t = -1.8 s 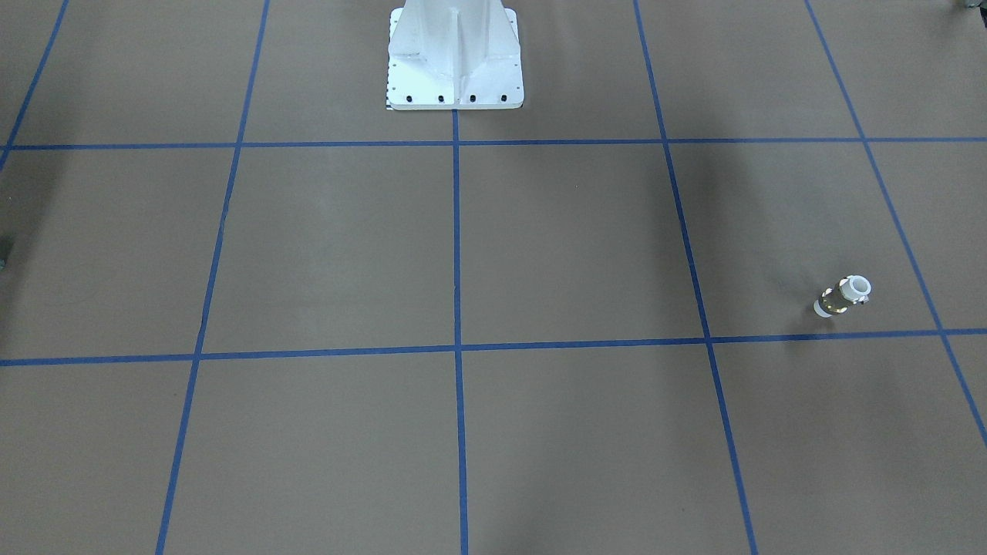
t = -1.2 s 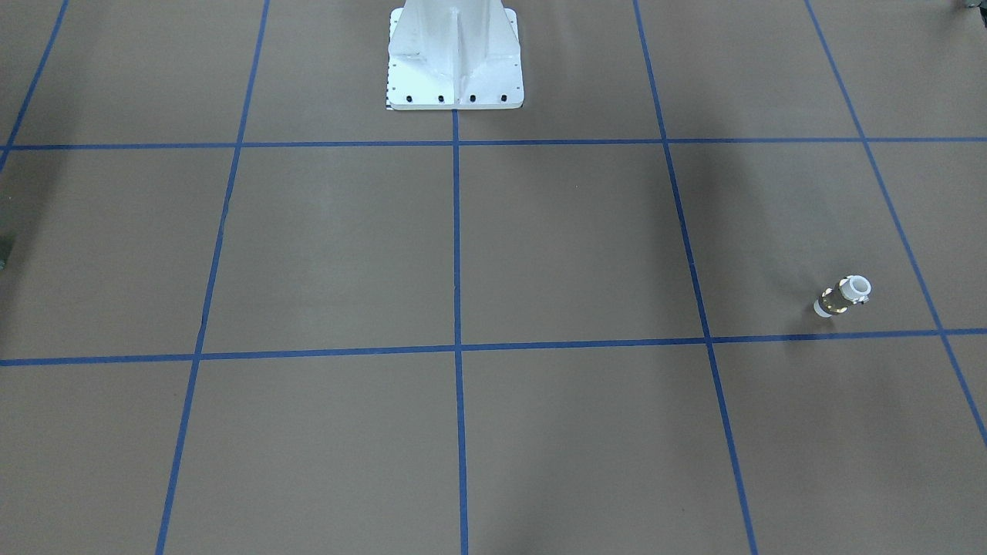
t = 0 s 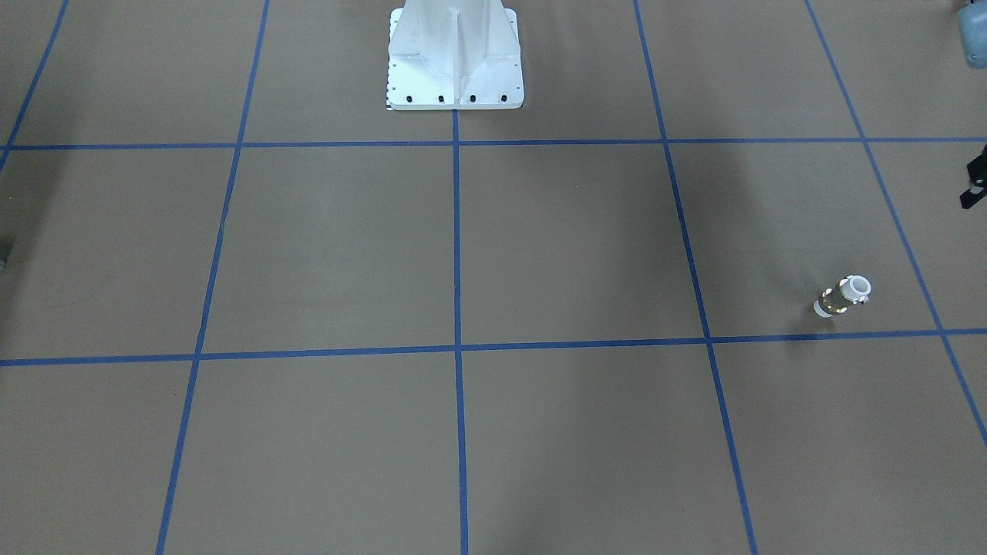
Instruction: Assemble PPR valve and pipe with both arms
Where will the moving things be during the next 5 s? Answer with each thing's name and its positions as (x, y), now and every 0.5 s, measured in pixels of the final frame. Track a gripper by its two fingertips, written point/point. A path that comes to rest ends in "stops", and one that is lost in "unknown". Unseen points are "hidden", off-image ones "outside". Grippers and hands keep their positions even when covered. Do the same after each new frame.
white and brass PPR valve: (842, 296) (842, 296) (842, 296) (842, 296) (842, 296) (842, 296) (842, 296) (838, 297) (756, 277) (642, 247) (551, 253)
robot's left gripper: outside/(927, 209) (903, 246)/(846, 239) (880, 274)/(824, 269) (883, 288)/(828, 284) (881, 292)/(828, 287) (870, 292)/(828, 289) (862, 292)/(827, 288) (856, 292)/(829, 290) (824, 282)/(793, 281) (627, 231)/(596, 233) (496, 236)/(465, 239)

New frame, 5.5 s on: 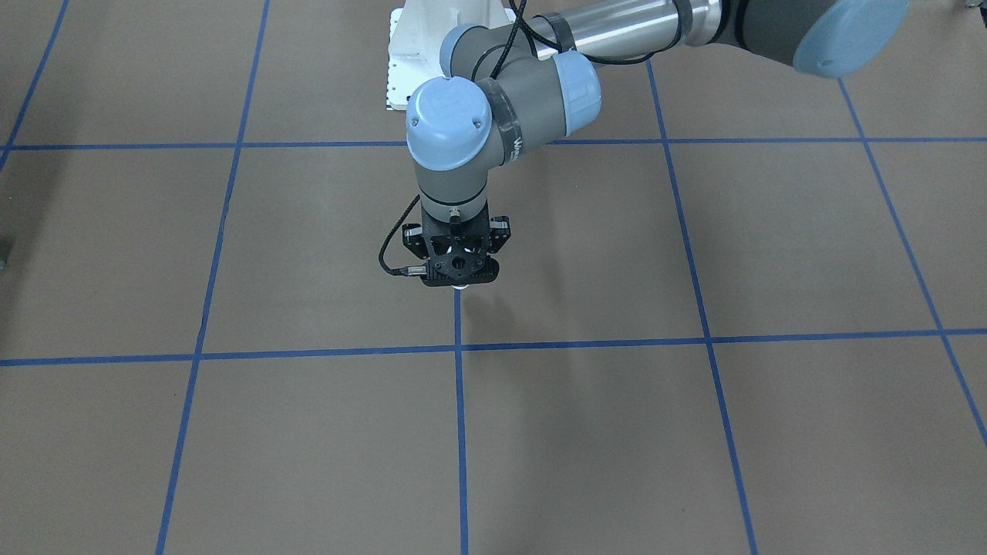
robot's left gripper: (476, 260)/(447, 262) (471, 271)/(443, 272) (471, 271)/(443, 272) (470, 268)/(442, 269) (471, 266)/(441, 267) (479, 263)/(431, 264) (505, 254)/(445, 255) (623, 229)/(560, 224) (652, 221)/(589, 215) stops
robot's right gripper: outside outside outside outside outside outside outside outside outside outside (5, 221)/outside

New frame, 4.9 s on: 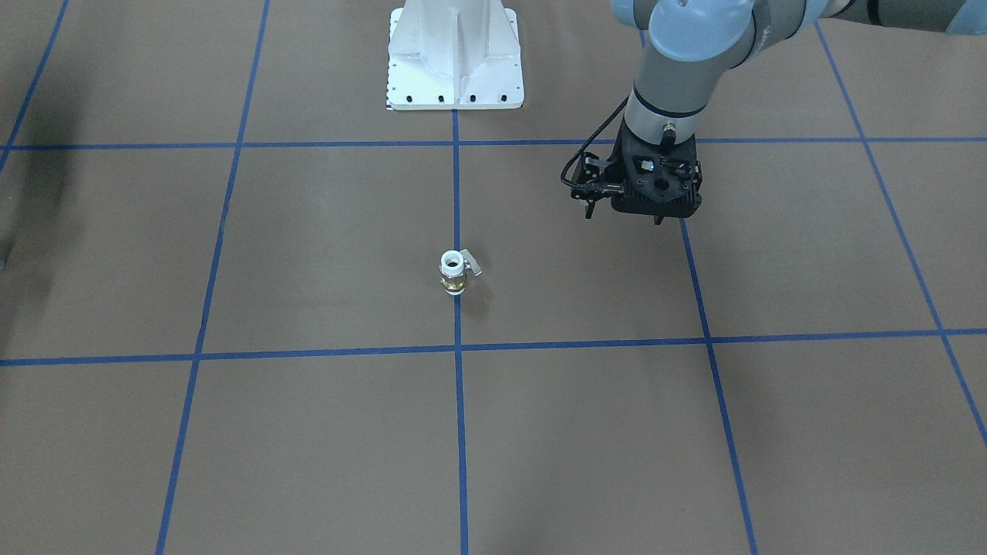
robot's right gripper: (5, 215)/outside (11, 234)/outside (23, 240)/outside (30, 242)/outside (30, 243)/outside (27, 246)/outside (27, 246)/(0, 254) (26, 245)/outside (25, 245)/outside (23, 245)/outside (17, 246)/outside

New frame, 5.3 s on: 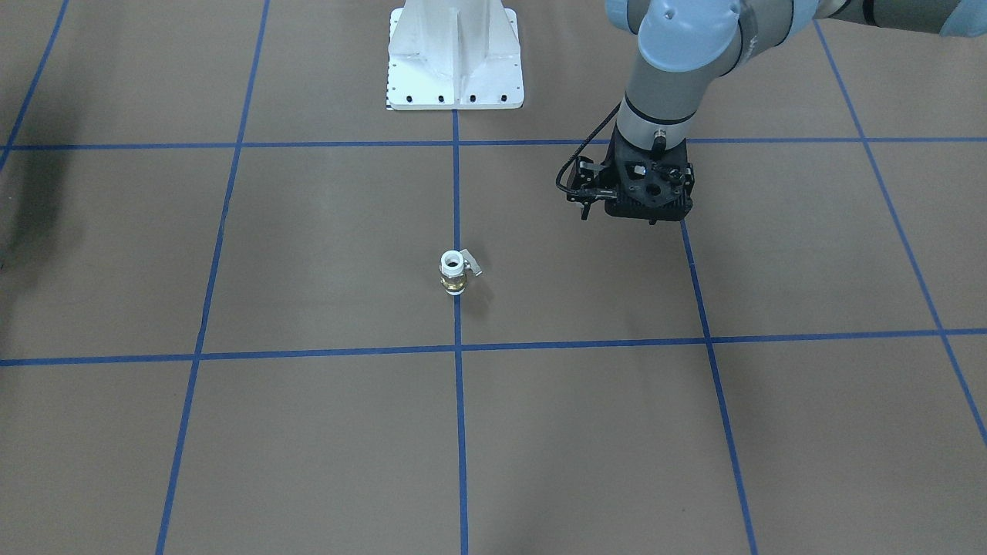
small metal pipe fitting: hidden hidden hidden (112, 308) (263, 276) (352, 257) hidden hidden hidden hidden hidden
robot's left gripper: (649, 221)/(587, 216) (649, 221)/(587, 216) (651, 220)/(589, 214) (667, 218)/(605, 212) (698, 217)/(636, 210) (708, 218)/(647, 212) stops
robot's right gripper: (14, 247)/outside outside outside (149, 296)/(127, 297) (351, 253)/(331, 250) (451, 253)/(433, 249) (474, 251)/(457, 248) stops

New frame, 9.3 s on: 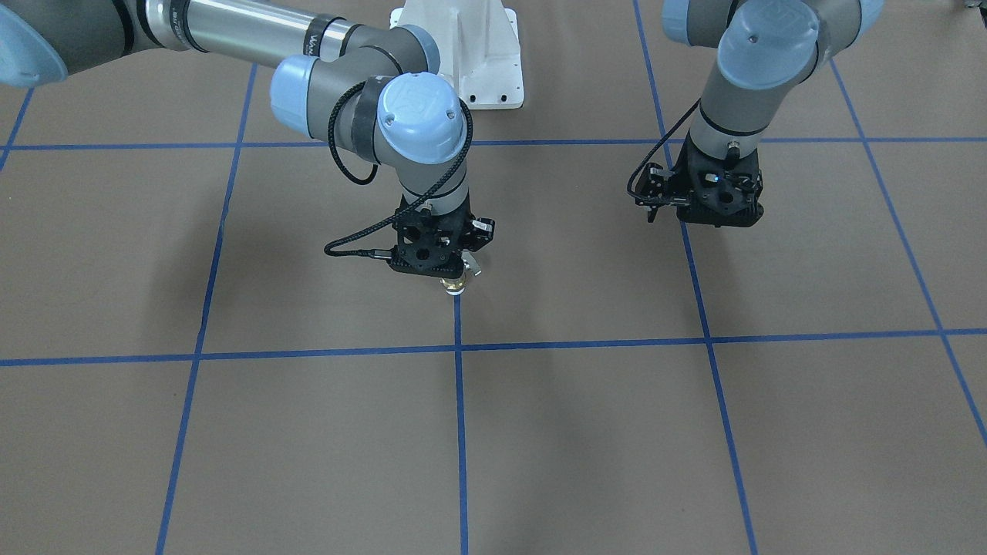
robot's left gripper: (714, 223)/(653, 218) (714, 223)/(653, 218) (714, 224)/(653, 219) (715, 224)/(654, 219) (816, 230)/(750, 219) outside/(960, 212) outside outside outside outside outside
robot's right gripper: (465, 253)/(448, 251) (465, 253)/(448, 251) (474, 253)/(441, 249) (487, 244)/(429, 238) (363, 206)/(293, 198) (50, 210)/outside outside outside outside outside outside

